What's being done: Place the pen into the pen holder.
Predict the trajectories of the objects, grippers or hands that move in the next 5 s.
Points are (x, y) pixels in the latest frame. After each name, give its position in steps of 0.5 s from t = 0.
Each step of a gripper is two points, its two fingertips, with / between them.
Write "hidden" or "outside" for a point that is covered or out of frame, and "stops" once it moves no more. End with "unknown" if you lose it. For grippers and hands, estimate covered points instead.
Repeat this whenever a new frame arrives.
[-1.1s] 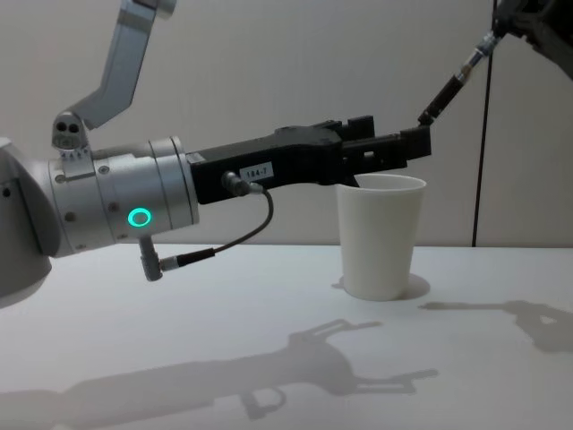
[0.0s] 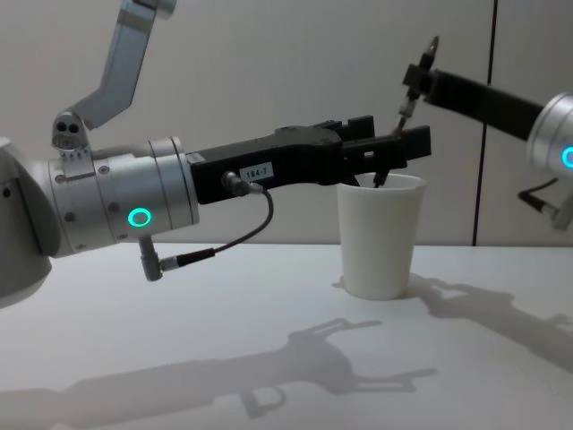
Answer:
black and silver pen: (406, 113) (390, 153) (403, 222) (397, 226) stops
left gripper: (427, 141)/(370, 127) (427, 141)/(370, 127) (427, 141)/(370, 127) (427, 141)/(370, 127) (426, 142)/(368, 129) (420, 151)/(361, 136) (399, 172)/(337, 153) (365, 193)/(299, 171) (324, 204)/(254, 179) (281, 205)/(206, 177) (259, 204)/(181, 175)
right gripper: (409, 75)/(421, 80) (381, 100)/(398, 105) (360, 104)/(401, 112) (363, 93)/(412, 105) (400, 73)/(453, 88) (424, 81)/(481, 96) (448, 118)/(516, 126) (474, 171)/(553, 168) (490, 198)/(570, 195) (493, 202)/(571, 202) (493, 202)/(571, 202)

